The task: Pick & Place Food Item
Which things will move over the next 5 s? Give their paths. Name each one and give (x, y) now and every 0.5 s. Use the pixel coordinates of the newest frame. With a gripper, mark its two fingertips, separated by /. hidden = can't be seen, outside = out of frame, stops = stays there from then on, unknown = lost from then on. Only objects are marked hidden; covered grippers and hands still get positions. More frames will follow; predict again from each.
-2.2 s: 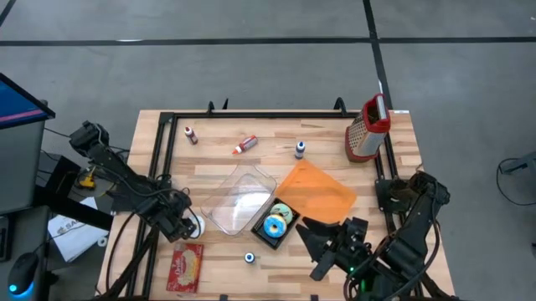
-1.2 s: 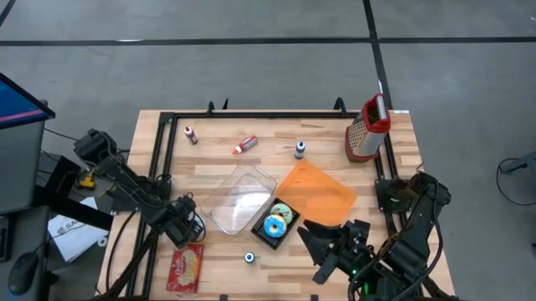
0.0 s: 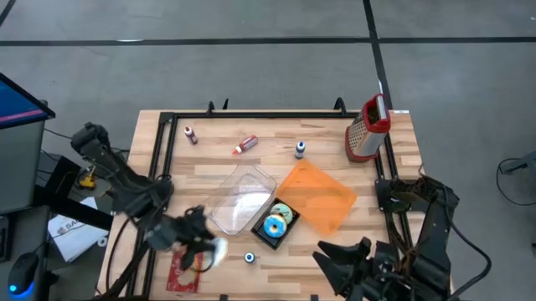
white frosted donut: (214, 252) (245, 244) (276, 237) (274, 231) stops
robot's left gripper: (222, 241)/(221, 247) (269, 231)/(268, 237) (281, 226)/(279, 232) (277, 224)/(273, 229) (278, 223)/(274, 229) (278, 222)/(273, 227) (277, 221)/(272, 227) (277, 220)/(272, 226) stops
robot's right gripper: (314, 253)/(318, 244) (328, 272)/(331, 261) (332, 280)/(334, 268) (328, 276)/(330, 264) (327, 274)/(329, 263) (327, 274)/(330, 263) (327, 275)/(330, 263) (324, 279)/(327, 267) stops

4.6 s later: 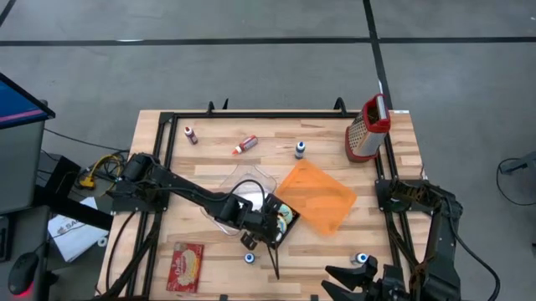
robot's left gripper: (279, 219)/(273, 229) (276, 217)/(269, 228) (278, 220)/(272, 230) (268, 225)/(268, 226) (271, 221)/(267, 228) (268, 215)/(263, 226) (260, 205)/(257, 218) (233, 213)/(232, 226) (226, 206)/(224, 218) (223, 202)/(221, 214) (223, 201)/(221, 214)
robot's right gripper: (323, 282)/(326, 269) (323, 282)/(326, 269) (323, 282)/(326, 269) (323, 282)/(326, 269) (323, 282)/(326, 269) (323, 281)/(326, 269) (322, 281)/(325, 269) (287, 256)/(294, 250) (277, 230)/(286, 227) (276, 230)/(289, 225) (276, 232)/(283, 229)

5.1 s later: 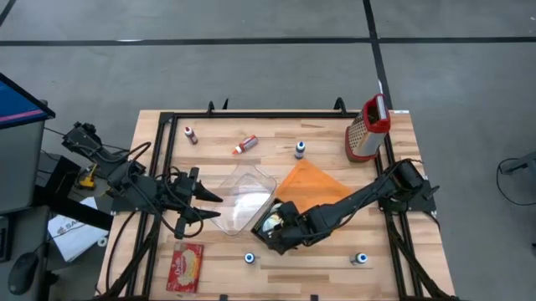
robot's left gripper: (223, 201)/(221, 214) (223, 201)/(221, 214) (223, 201)/(221, 214) (223, 201)/(221, 214) (211, 232)/(207, 245) (234, 258)/(230, 271) (251, 252)/(248, 264) (252, 256)/(249, 268) (255, 252)/(252, 264) (253, 257)/(252, 259) (246, 262)/(246, 264)
robot's right gripper: (276, 231)/(282, 229) (269, 230)/(272, 228) (275, 234)/(279, 232) (274, 230)/(285, 226) (282, 233)/(292, 230) (291, 243)/(299, 242) (295, 250)/(302, 248) stops

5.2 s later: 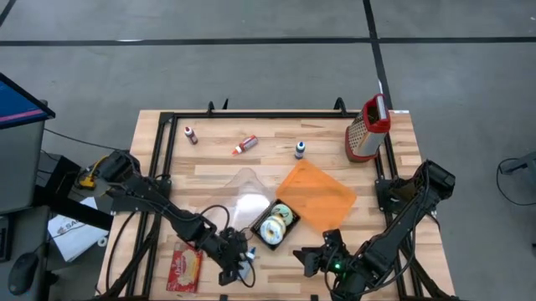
blue food coloring bottle: (246, 266) (246, 266) (246, 266) (246, 266) (246, 266) (246, 266) (246, 266) hidden hidden hidden (228, 218)
clear plastic container: (234, 204) (230, 208) (226, 212) stops
robot's left gripper: (242, 263)/(242, 270) (237, 280)/(236, 292) (244, 259)/(243, 270) (251, 266)/(247, 275) (228, 270)/(223, 282) (214, 251)/(211, 264) (211, 255)/(207, 268) (211, 255)/(208, 268) (211, 256)/(208, 268) (211, 256)/(208, 268) (213, 251)/(211, 263)
robot's right gripper: (294, 252)/(302, 250) (294, 253)/(301, 251) (293, 253)/(301, 251) (293, 253)/(301, 251) (272, 271)/(277, 261) (247, 288)/(243, 273) (252, 289)/(245, 278) (248, 275)/(240, 264) (251, 275)/(245, 265) (243, 284)/(241, 278) (229, 218)/(227, 212)

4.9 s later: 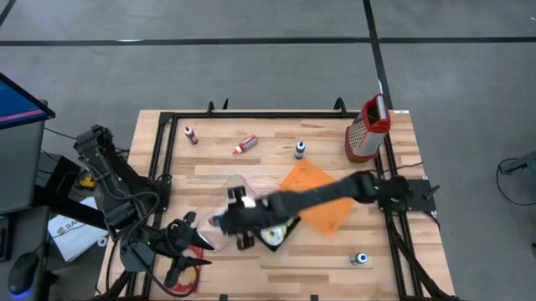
blue food coloring bottle: (226, 219) (233, 215) (238, 212) stops
robot's left gripper: (213, 251)/(211, 263) (209, 252)/(207, 264) (202, 246)/(200, 258) (183, 254)/(185, 264) (171, 252)/(178, 259) (206, 212)/(205, 219) (203, 127)/(210, 131) (188, 119)/(201, 122) (181, 126)/(195, 128) stops
robot's right gripper: (227, 225)/(226, 218) (231, 213)/(230, 204) (230, 216)/(230, 203) (234, 220)/(235, 205) (248, 240)/(251, 223) (271, 205)/(280, 193) (266, 194)/(277, 183) (265, 195)/(277, 186) (266, 198)/(279, 190) (266, 200)/(279, 192) (268, 205)/(280, 197)

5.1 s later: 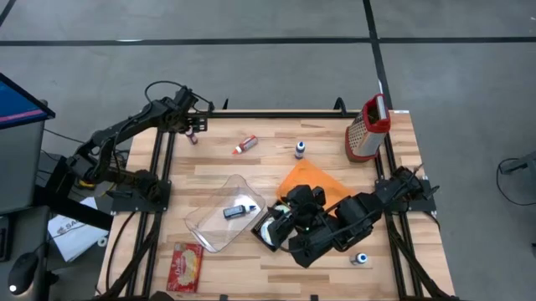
purple food coloring bottle: (191, 135) (191, 135) (193, 135) (200, 139) (212, 185) (228, 203) (231, 199) (231, 195) stops
robot's left gripper: (184, 128)/(195, 128) (186, 129)/(193, 128) (189, 128)/(190, 128) (194, 131)/(195, 131) (203, 178)/(203, 179) (227, 198)/(228, 199) (229, 190)/(229, 192) (229, 187)/(231, 191) (231, 151)/(234, 155) (232, 146)/(236, 152) (236, 145)/(240, 151)

